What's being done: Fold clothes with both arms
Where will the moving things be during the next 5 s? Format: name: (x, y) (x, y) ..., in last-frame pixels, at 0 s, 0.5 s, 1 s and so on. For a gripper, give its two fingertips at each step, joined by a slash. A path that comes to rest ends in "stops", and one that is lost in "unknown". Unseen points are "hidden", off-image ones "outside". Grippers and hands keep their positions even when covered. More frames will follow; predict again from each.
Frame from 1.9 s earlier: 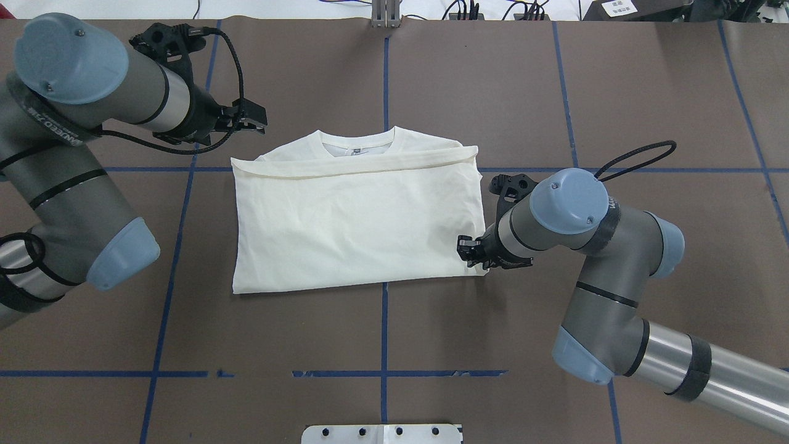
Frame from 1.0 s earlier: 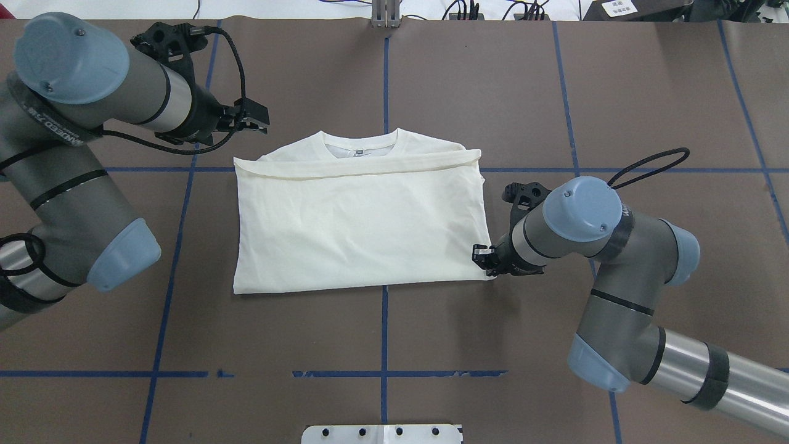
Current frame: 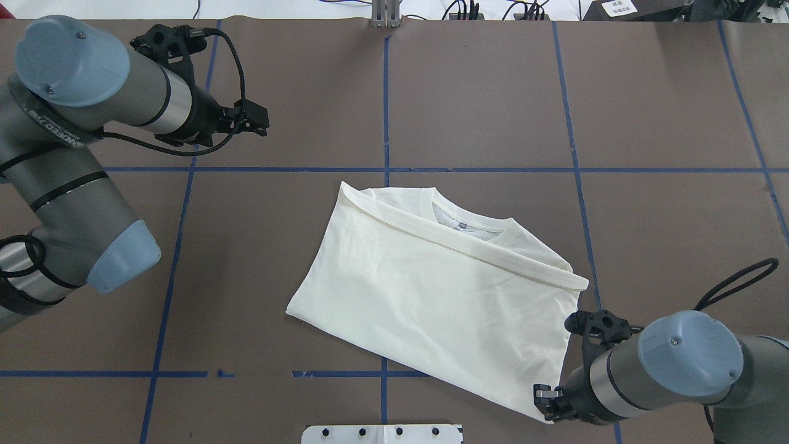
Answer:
white T-shirt: (440, 295) (440, 295) (440, 295) (440, 295) (440, 295) (440, 295) (440, 295) (440, 295) (438, 294) (423, 279) (398, 247)
robot's left gripper: (213, 141)/(262, 131) (235, 181)/(283, 168) (278, 279)/(320, 256) (287, 322)/(323, 298) (281, 324)/(314, 301) (281, 323)/(312, 302) (284, 323)/(311, 305) (300, 315)/(300, 314) (291, 293)/(291, 292) (280, 226)/(281, 226) (293, 150)/(293, 150)
robot's right gripper: (548, 412)/(549, 413) (514, 379)/(556, 390) (492, 296)/(540, 316) (491, 277)/(538, 298) (489, 276)/(536, 296) (489, 275)/(536, 295) (490, 275)/(537, 295) (490, 274)/(537, 294) (491, 273)/(538, 293) (493, 268)/(540, 289) (498, 260)/(544, 282)

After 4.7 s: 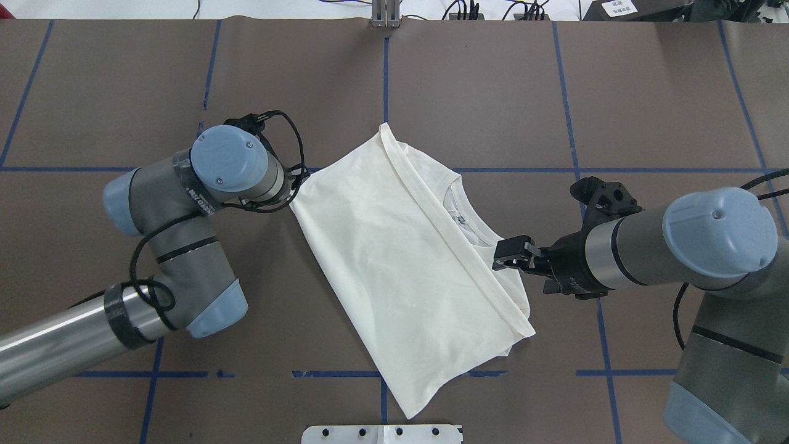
white T-shirt: (412, 268) (389, 234) (381, 222) stops
robot's left gripper: (284, 194)/(284, 194) (302, 133)/(302, 133) (312, 113)/(313, 113) (291, 107)/(308, 101) (265, 129)/(304, 116) (247, 153)/(293, 140) (241, 182)/(289, 172) (243, 187)/(291, 176) (243, 188)/(291, 177) (245, 191)/(293, 181) (251, 200)/(298, 190)
robot's right gripper: (496, 265)/(542, 286) (499, 259)/(545, 281) (500, 259)/(545, 281) (501, 260)/(546, 281) (493, 258)/(539, 274) (443, 276)/(492, 282) (417, 305)/(466, 303) (417, 316)/(464, 310) (427, 322)/(473, 312) (437, 315)/(483, 305) (450, 305)/(496, 294)

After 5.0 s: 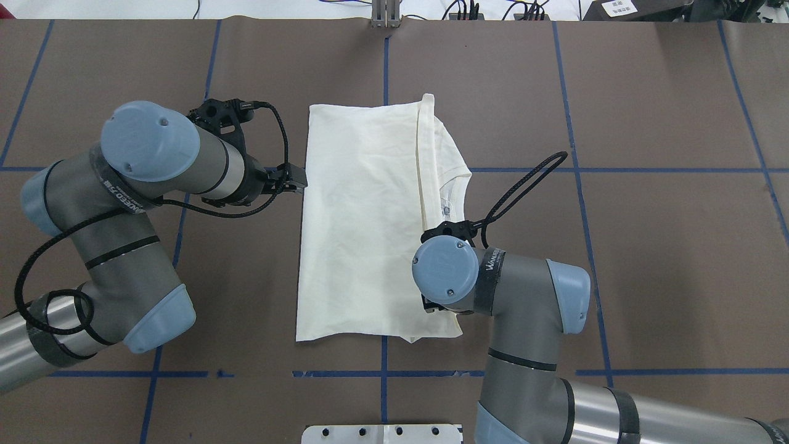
robot's left gripper: (250, 199)/(298, 189) (257, 207)/(304, 196) (261, 213)/(307, 201) (277, 285)/(318, 262) (282, 339)/(322, 313) (286, 346)/(326, 320) (289, 345)/(325, 321) (295, 341)/(323, 323) (307, 334)/(310, 331) stops
robot's right gripper: (449, 305)/(494, 295) (472, 301)/(519, 291) (458, 288)/(506, 278) (436, 278)/(486, 270) (435, 273)/(486, 266) (437, 267)/(489, 261) (439, 266)/(491, 260) (443, 267)/(494, 260) (445, 267)/(496, 261) (446, 268)/(497, 262) (431, 276)/(481, 283)

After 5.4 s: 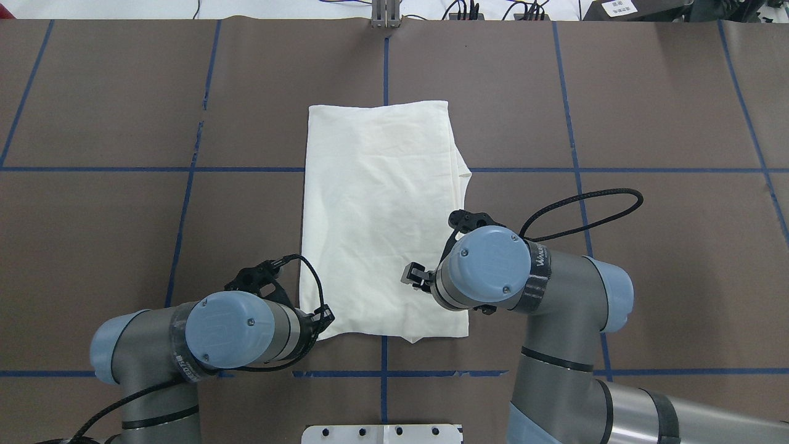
white T-shirt: (383, 221) (383, 221) (383, 221) (383, 221) (383, 221) (383, 221) (383, 221) (384, 230) (384, 252) (384, 270) (381, 263)
robot's left gripper: (310, 334)/(312, 333) (314, 334)/(316, 333) (317, 333)/(318, 332) (316, 332)/(318, 331) (316, 332)/(318, 331) (316, 332)/(318, 330) (316, 331)/(318, 330) (314, 332)/(316, 331) (315, 355)/(317, 354) (318, 389)/(320, 388) (316, 363)/(318, 362)
robot's right gripper: (419, 285)/(466, 302) (428, 294)/(473, 312) (434, 302)/(479, 319) (428, 301)/(471, 317) (428, 301)/(470, 317) (429, 302)/(464, 315) (441, 304)/(445, 306) (441, 302)/(443, 302) (445, 312)/(447, 313) (455, 346)/(457, 346) (448, 315)/(451, 316)

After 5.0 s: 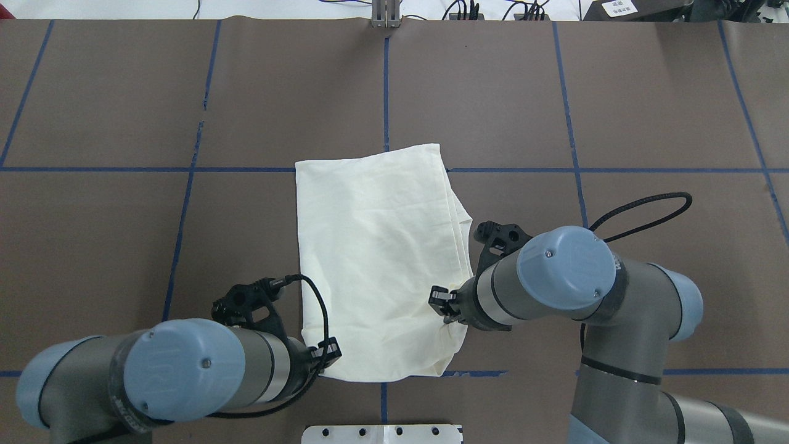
white T-shirt: (381, 265) (382, 238) (386, 214) (387, 207) (384, 201) stops
robot's left gripper: (317, 368)/(319, 367) (298, 277)/(300, 276) (301, 236)/(303, 235) (310, 191)/(312, 190) (308, 153)/(310, 152) (296, 147)/(311, 140) (270, 137)/(312, 120) (269, 143)/(312, 127) (263, 146)/(306, 130) (259, 148)/(302, 131) (263, 154)/(306, 137)
robot's right gripper: (447, 320)/(450, 321) (446, 250)/(449, 251) (430, 197)/(432, 198) (420, 183)/(422, 184) (431, 165)/(433, 166) (422, 144)/(444, 158) (414, 120)/(453, 147) (392, 176)/(433, 198) (390, 192)/(433, 204) (407, 161)/(449, 167) (422, 125)/(464, 131)

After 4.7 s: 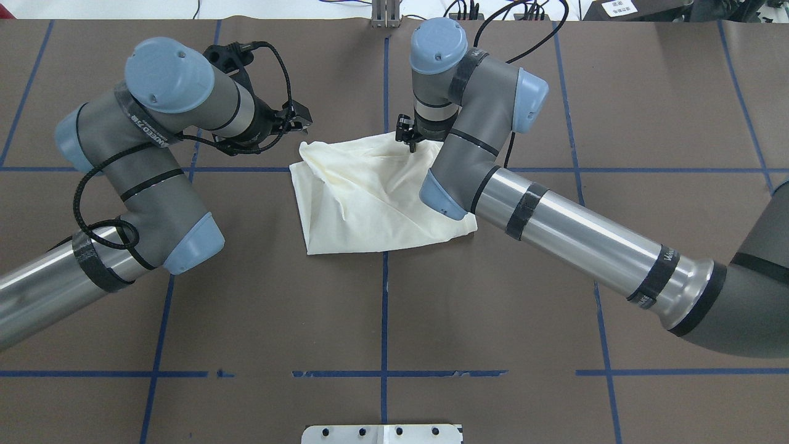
white T-shirt: (382, 195) (382, 195) (382, 195) (382, 195) (382, 195) (380, 203) (377, 218) (374, 232) stops
robot's left gripper: (259, 148)/(302, 131) (278, 170)/(319, 154) (302, 196)/(340, 182) (314, 198)/(350, 185) (328, 206)/(364, 195) (344, 238)/(380, 228) (344, 289)/(381, 282) (338, 309)/(375, 303) (309, 335)/(346, 332) (230, 248)/(265, 241) (82, 127)/(125, 134)
robot's right gripper: (414, 150)/(455, 155) (431, 107)/(473, 113) (454, 68)/(498, 74) (471, 55)/(516, 62) (479, 52)/(524, 59) (482, 51)/(527, 58) (484, 49)/(529, 56) (484, 49)/(529, 56) (486, 50)/(531, 58) (527, 72)/(573, 78) (634, 81)/(684, 76)

